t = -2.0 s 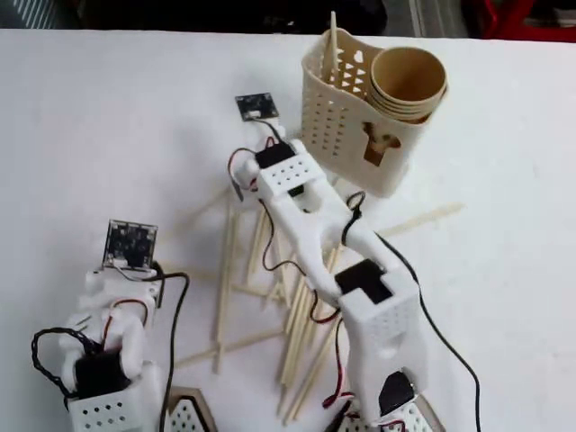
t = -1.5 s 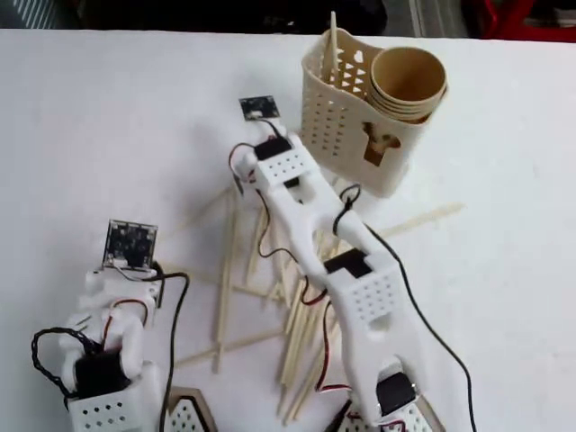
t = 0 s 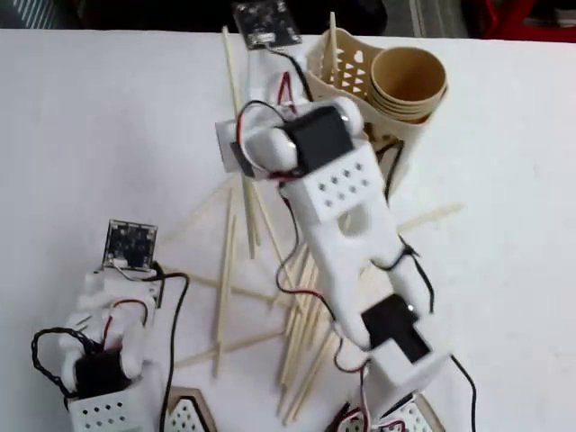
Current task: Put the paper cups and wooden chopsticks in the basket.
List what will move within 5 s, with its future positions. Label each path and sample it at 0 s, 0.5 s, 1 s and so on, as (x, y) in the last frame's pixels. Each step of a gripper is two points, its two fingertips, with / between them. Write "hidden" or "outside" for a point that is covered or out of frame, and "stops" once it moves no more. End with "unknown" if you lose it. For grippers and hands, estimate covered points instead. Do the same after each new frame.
wooden chopstick: (239, 144) (281, 58) (342, 56) (334, 74) stops
wooden chopstick: (243, 139) (284, 50) (347, 54) (339, 72) stops
wooden chopstick: (273, 235) (275, 234) (275, 234) (275, 234) (275, 234) (275, 234) (275, 234) (275, 234) (275, 234) (279, 233) (299, 229)
wooden chopstick: (226, 265) (226, 265) (226, 265) (226, 265) (226, 265) (226, 265) (226, 265) (223, 264) (219, 263) (216, 260) (218, 251)
wooden chopstick: (226, 295) (226, 295) (226, 295) (226, 295) (226, 295) (226, 295) (226, 295) (223, 294) (220, 293) (216, 292) (208, 293)
left gripper: (135, 273)/(144, 274) (135, 273)/(144, 274) (135, 273)/(144, 274) (135, 273)/(144, 274) (135, 273)/(144, 274) (134, 272)/(143, 274) (126, 273)/(136, 276) (152, 260)/(166, 266) (187, 244)/(205, 251) (216, 230)/(236, 238) (223, 224)/(235, 229)
right gripper: (241, 149)/(251, 147) (277, 58)/(287, 58) (345, 36)/(354, 36) (340, 50)/(355, 50) (350, 68)/(374, 67) (377, 148)/(400, 148) (381, 216)/(399, 216) (383, 231)/(398, 232) (386, 235)/(399, 235) (389, 238)/(400, 239) (389, 239)/(400, 240)

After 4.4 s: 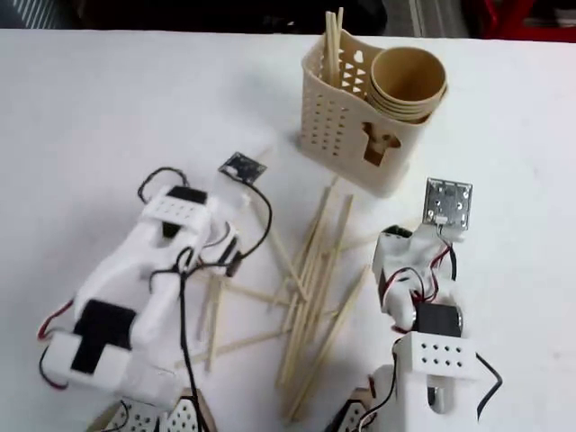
wooden chopstick: (275, 234) (295, 230) (307, 227) (288, 229) (276, 230) stops
wooden chopstick: (216, 262) (218, 252) (219, 231) (228, 162) (268, 84) hidden hidden (359, 90) stops
wooden chopstick: (218, 292) (209, 293) (206, 291) (219, 280) (222, 273) stops
left gripper: (214, 231)/(236, 239) (221, 225)/(235, 231) (227, 209)/(234, 213) (234, 148)/(241, 152) (271, 73)/(279, 77) (321, 61)/(328, 64) (341, 68)/(354, 73) (303, 70)/(324, 78) (257, 122)/(285, 134) (241, 176)/(273, 189) (242, 197)/(273, 209)

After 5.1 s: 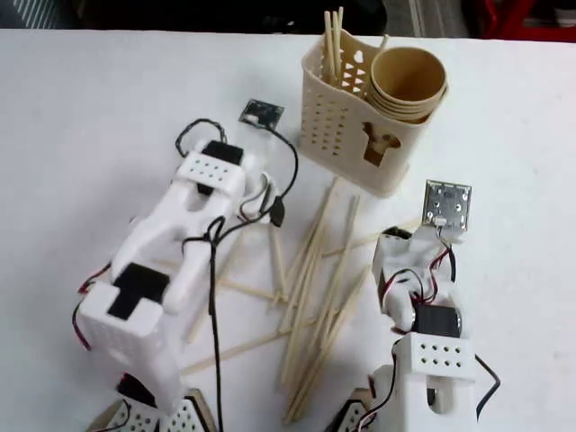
wooden chopstick: (274, 230) (258, 227) (245, 224) hidden hidden hidden hidden hidden hidden (326, 72) (326, 72)
left gripper: (243, 200)/(274, 212) (249, 208)/(265, 215) (248, 210)/(257, 214) (254, 171)/(261, 174) (267, 107)/(275, 111) (281, 43)/(289, 47) (303, 32)/(311, 35) (319, 54)/(329, 58) (292, 77)/(307, 84) (264, 100)/(285, 110) (201, 147)/(219, 153)
right gripper: (389, 239)/(400, 239) (389, 239)/(400, 239) (389, 239)/(400, 239) (389, 239)/(400, 239) (389, 239)/(400, 239) (389, 239)/(400, 239) (389, 239)/(400, 239) (388, 239)/(400, 239) (386, 239)/(399, 239) (383, 239)/(398, 239) (362, 261)/(383, 260)

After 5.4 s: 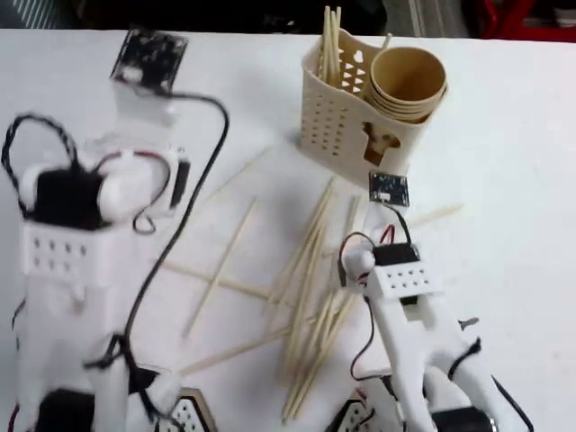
wooden chopstick: (338, 271) (340, 271) (345, 259) (354, 222) (363, 131) (357, 57) (349, 24) (338, 53) (328, 81) stops
wooden chopstick: (328, 343) (337, 346) (343, 332) (345, 268) (360, 137) (354, 62) (352, 31) (354, 67) (356, 104) stops
wooden chopstick: (322, 347) (330, 345) (335, 327) (343, 292) (356, 277) stops
left gripper: (150, 185)/(167, 187) (142, 223)/(155, 225) (138, 254)/(148, 256) (141, 269)/(150, 271) (144, 272)/(153, 274) stops
right gripper: (345, 279)/(372, 276) (347, 276)/(364, 275) (350, 260)/(361, 260) (359, 208)/(369, 209) (384, 98)/(394, 101) (374, 37)/(383, 40) (368, 11)/(379, 15) (366, 40)/(383, 43) (364, 68)/(387, 71) (341, 157)/(371, 156) (315, 206)/(347, 202)

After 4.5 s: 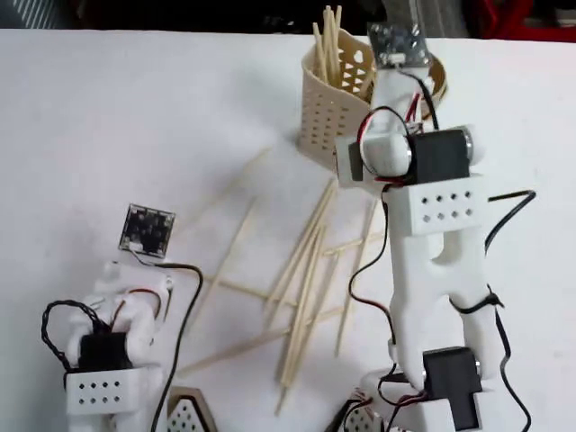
wooden chopstick: (308, 333) (308, 333) (308, 333) (308, 333) (325, 341) stops
wooden chopstick: (301, 244) (301, 244) (301, 244) (302, 247) (280, 259) (278, 237) (279, 172) (303, 84) (358, 17) (362, 41) (344, 72)
wooden chopstick: (301, 258) (301, 258) (301, 258) (301, 261) (282, 279) (277, 266) (275, 199) (300, 105) (356, 31) (374, 48) hidden
wooden chopstick: (300, 305) (300, 305) (300, 305) (297, 305) (275, 318) (275, 301) (257, 282) (228, 280) (212, 283) stops
wooden chopstick: (305, 307) (305, 307) (305, 307) (305, 307) (280, 320) (280, 309) stops
right gripper: (341, 157)/(371, 156) (315, 206)/(347, 202) (306, 219)/(336, 213) (307, 220)/(325, 216) (285, 230)/(296, 228) (282, 208)/(292, 206) (281, 157)/(291, 159) (310, 68)/(320, 69) (368, 9)/(378, 10) (388, 30)/(401, 33) (369, 46)/(396, 48)

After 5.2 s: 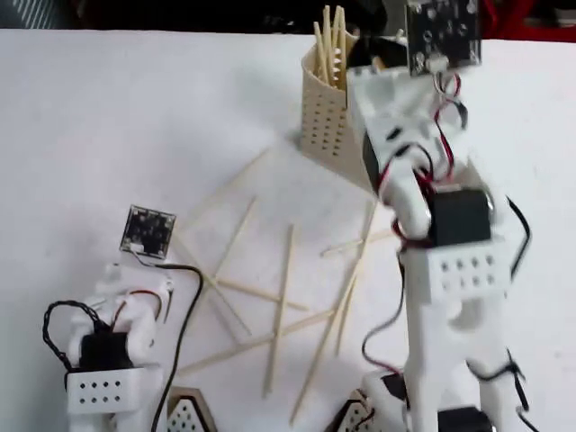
wooden chopstick: (220, 268) (220, 268) (220, 268) (220, 267) (220, 264) (217, 261) (210, 255) (199, 243) (193, 211) (183, 177) (229, 113)
wooden chopstick: (212, 283) (212, 283) (212, 283) (213, 283) (215, 280) (215, 273) (209, 267) (197, 254) (190, 220) (182, 186) (228, 123)
left gripper: (145, 274)/(154, 275) (153, 270)/(167, 276) (162, 267)/(181, 276) (176, 262)/(203, 274) (195, 254)/(224, 267) (207, 251)/(223, 258) (209, 247)/(217, 250) (197, 236)/(205, 239) (190, 205)/(198, 209) (179, 172)/(190, 176) (223, 107)/(237, 110)
right gripper: (359, 42)/(394, 44) (364, 116)/(393, 117) (369, 190)/(392, 191) (374, 236)/(392, 236) (378, 237)/(393, 238) stops

